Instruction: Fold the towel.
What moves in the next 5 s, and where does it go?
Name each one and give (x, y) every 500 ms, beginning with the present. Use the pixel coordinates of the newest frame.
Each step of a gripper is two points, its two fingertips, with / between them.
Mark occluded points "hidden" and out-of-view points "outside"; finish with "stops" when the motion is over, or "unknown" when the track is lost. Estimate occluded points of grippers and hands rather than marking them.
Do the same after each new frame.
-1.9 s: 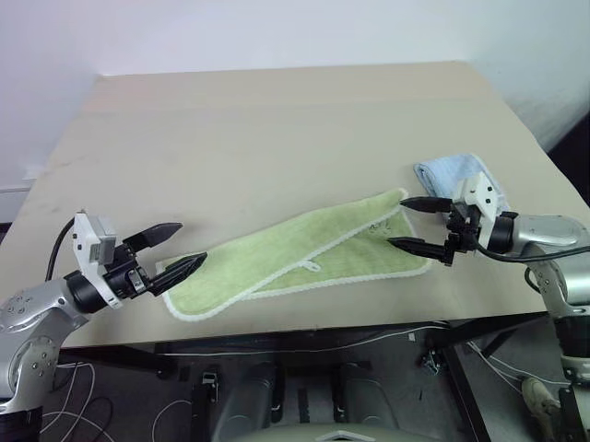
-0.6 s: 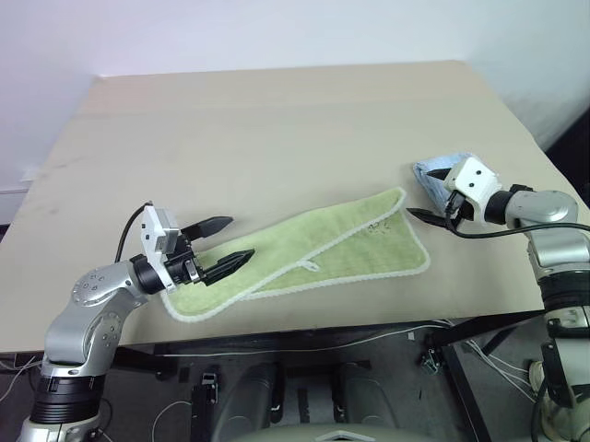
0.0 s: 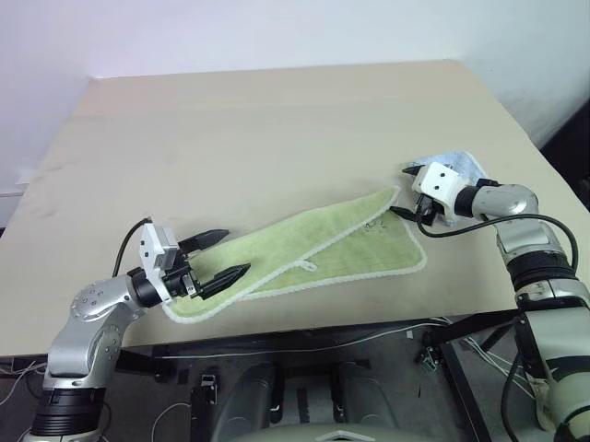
green towel: (297, 254) (297, 254) (297, 254) (312, 241) (306, 235) (300, 228) (296, 223) stops
left gripper: (230, 231)/(251, 264) (223, 241)/(244, 274) (218, 243)/(239, 275) (229, 248)/(247, 283) (231, 251)/(249, 290) (230, 256)/(249, 298) (227, 263)/(247, 304) (222, 275)/(242, 315) (220, 278)/(239, 320) (217, 276)/(235, 318) (223, 286)/(237, 324)
right gripper: (402, 170)/(388, 208) (386, 190)/(385, 213) (384, 192)/(389, 198) (395, 144)/(397, 152) (391, 128)/(393, 136) (389, 107)/(391, 116) (392, 97)/(394, 107) (393, 87)/(395, 98) stops

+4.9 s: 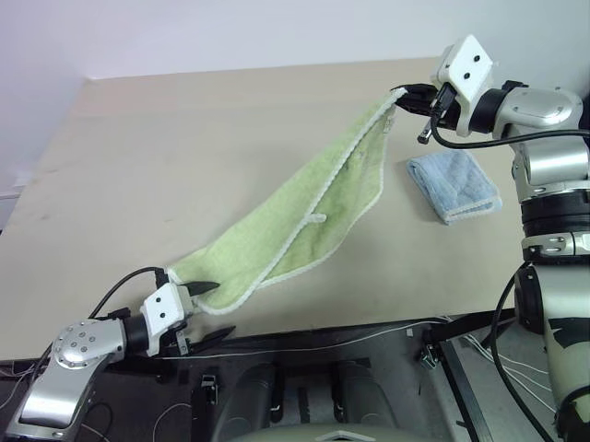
green towel: (294, 218) (298, 219) (302, 203) (306, 187) (290, 190) (286, 216) (286, 219) (286, 219) (286, 219) (290, 220) (280, 206)
left gripper: (220, 285)/(236, 326) (231, 290)/(242, 318) (208, 252)/(214, 268) (185, 214)/(187, 217) (180, 233)/(182, 238) (206, 281)/(208, 301) (230, 276)/(233, 322) (228, 276)/(233, 320) (230, 286)/(232, 320) (233, 295)/(234, 304) (199, 226)/(200, 229)
right gripper: (393, 88)/(395, 99) (392, 88)/(395, 99) (395, 91)/(397, 102) (398, 94)/(400, 104) (409, 97)/(410, 107) (407, 109)/(409, 118) (405, 113)/(407, 122) (405, 113)/(407, 122) (406, 113)/(408, 122) (410, 113)/(411, 122) (417, 104)/(418, 113)

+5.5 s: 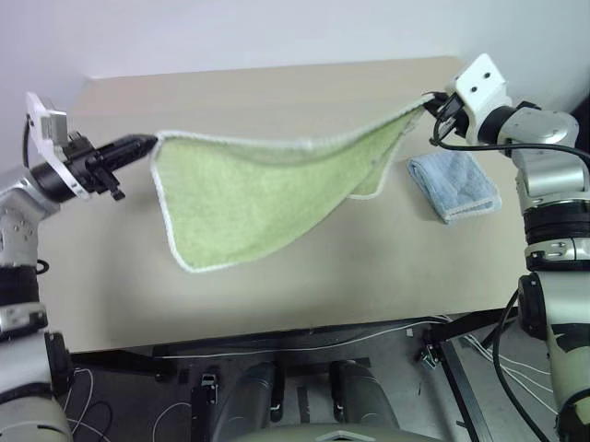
green towel: (266, 188) (292, 171) (315, 179) (348, 145) (380, 110) (365, 103) (326, 164) (320, 191) (324, 193) stops
left gripper: (156, 137)/(157, 141) (169, 134)/(174, 139) (204, 146)/(218, 157) (179, 147)/(204, 157) (155, 148)/(189, 157) (177, 164)/(209, 173) (208, 157)/(233, 172) (250, 202)/(271, 218) (261, 242)/(274, 248) (265, 258)/(274, 261) (269, 268)/(276, 271)
right gripper: (425, 94)/(425, 103) (425, 97)/(426, 106) (416, 112)/(418, 122) outside outside outside (371, 11)/(368, 25) (369, 19)/(366, 31) (377, 31)/(374, 41) stops

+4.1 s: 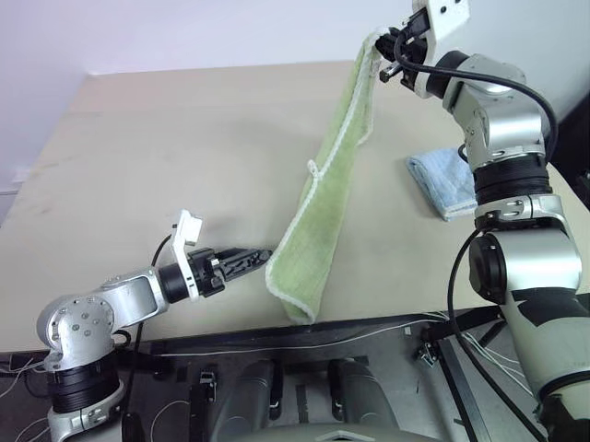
green towel: (325, 193) (325, 193) (325, 193) (309, 171) (274, 114) (267, 145) (263, 193) (260, 246) (262, 252) (266, 246) (268, 241)
left gripper: (262, 250)/(273, 252) (266, 260)/(274, 263) (270, 270)/(276, 273) (226, 220)/(230, 223) (132, 88)/(133, 91) (121, 120)/(123, 124) (110, 215)/(112, 219) (98, 301)/(100, 305) (114, 254)/(115, 258) (130, 220)/(140, 228) (136, 203)/(155, 221)
right gripper: (379, 34)/(376, 42) (377, 34)/(375, 43) (376, 35)/(373, 43) (385, 29)/(383, 37) (407, 15)/(407, 22) (402, 102)/(400, 109) (404, 195)/(401, 202) (421, 271)/(417, 280) (418, 264)/(412, 273) (408, 232)/(401, 245) (402, 208)/(390, 231)

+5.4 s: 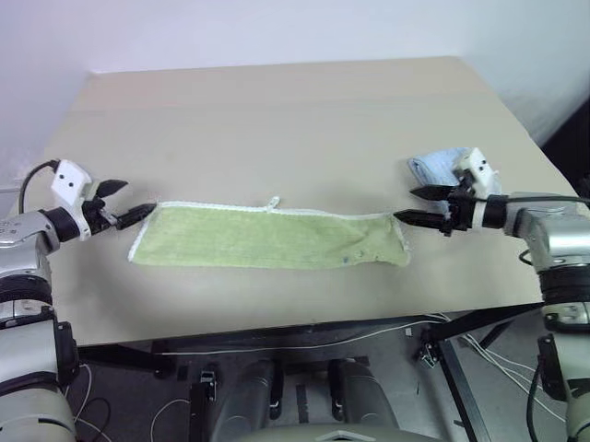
green towel: (269, 238) (269, 238) (269, 238) (270, 238) (272, 238) (269, 237) (259, 235) (245, 237) (237, 239) stops
left gripper: (128, 182)/(157, 204) (184, 184)/(208, 209) (240, 186)/(260, 214) (256, 192)/(277, 220) (255, 196)/(277, 224) (255, 194)/(278, 221) (255, 192)/(278, 220) (243, 190)/(267, 216) (229, 191)/(254, 216) (221, 189)/(247, 213) (213, 182)/(241, 204)
right gripper: (409, 191)/(393, 214) (388, 219)/(381, 241) (366, 248)/(370, 268) (371, 246)/(377, 265) (389, 243)/(395, 258) (382, 236)/(385, 242) (348, 215)/(350, 220) (304, 230)/(302, 235) (273, 255)/(270, 259) (277, 258)/(273, 267) (313, 260)/(307, 275)

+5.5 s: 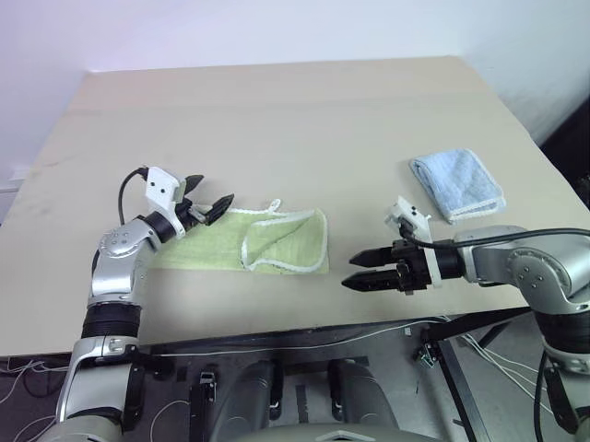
left gripper: (204, 176)/(234, 194) (214, 179)/(243, 199) (213, 183)/(242, 204) (214, 187)/(243, 209) (217, 187)/(246, 209) (212, 188)/(241, 210) (209, 188)/(238, 209) (207, 187)/(237, 208) (206, 188)/(235, 209) (207, 191)/(235, 213) (207, 194)/(235, 216)
right gripper: (348, 262)/(341, 283) (326, 268)/(317, 289) (320, 266)/(311, 286) (324, 267)/(314, 288) (303, 251)/(292, 267) (261, 214)/(249, 227) (268, 214)/(256, 230) (288, 224)/(277, 244) (296, 225)/(286, 247) (295, 217)/(283, 239) (293, 208)/(281, 231)

